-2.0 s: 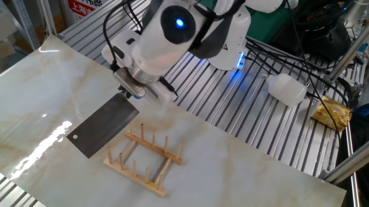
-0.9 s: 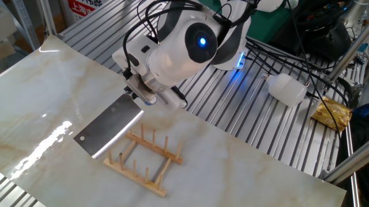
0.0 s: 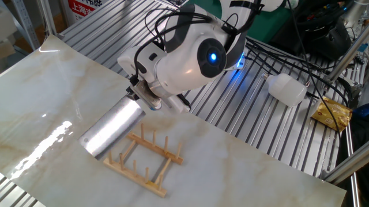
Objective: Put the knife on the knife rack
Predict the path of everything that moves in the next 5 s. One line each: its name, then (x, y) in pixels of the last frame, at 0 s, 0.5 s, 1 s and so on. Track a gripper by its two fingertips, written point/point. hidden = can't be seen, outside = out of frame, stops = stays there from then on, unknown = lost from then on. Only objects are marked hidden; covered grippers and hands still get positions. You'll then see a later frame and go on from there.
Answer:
gripper: (130, 92)/(135, 97) (130, 92)/(135, 96) (130, 91)/(134, 96) (130, 91)/(134, 96) (130, 92)/(134, 97) (131, 93)/(135, 97) (134, 92)/(137, 97) (134, 92)/(138, 97) (136, 92)/(140, 96) stops

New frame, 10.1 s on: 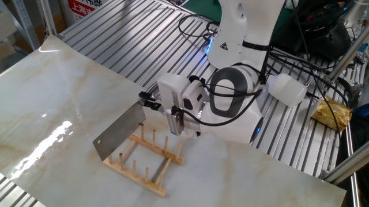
steel cleaver knife: (125, 123) (125, 124) (124, 126) (125, 128) (125, 129) (125, 129) (125, 131) stops
gripper: (140, 96)/(142, 101) (140, 98)/(142, 102) (139, 100)/(141, 105) (139, 102)/(141, 106) (139, 102)/(141, 107) (139, 103)/(141, 107) (139, 104)/(140, 109) stops

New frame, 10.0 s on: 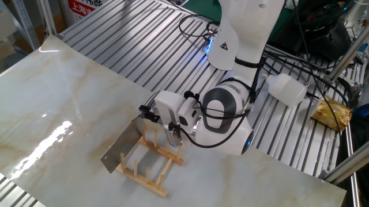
gripper: (141, 110)/(142, 114) (141, 110)/(142, 114) (141, 110)/(142, 114) (138, 103)/(147, 121) (137, 103)/(149, 122) (137, 102)/(153, 121) (138, 101)/(156, 120) (137, 100)/(158, 119) (134, 98)/(158, 115) (134, 95)/(158, 110) (133, 92)/(158, 107)

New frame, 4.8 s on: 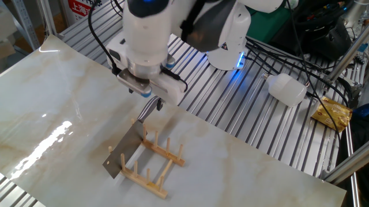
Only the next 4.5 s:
gripper: (134, 93)/(158, 108) (133, 91)/(158, 105) (132, 86)/(157, 100) (132, 85)/(157, 98) (132, 85)/(157, 98) (132, 81)/(157, 94) (133, 79)/(158, 93) (133, 79)/(158, 93) (133, 79)/(158, 93) (148, 83)/(148, 83)

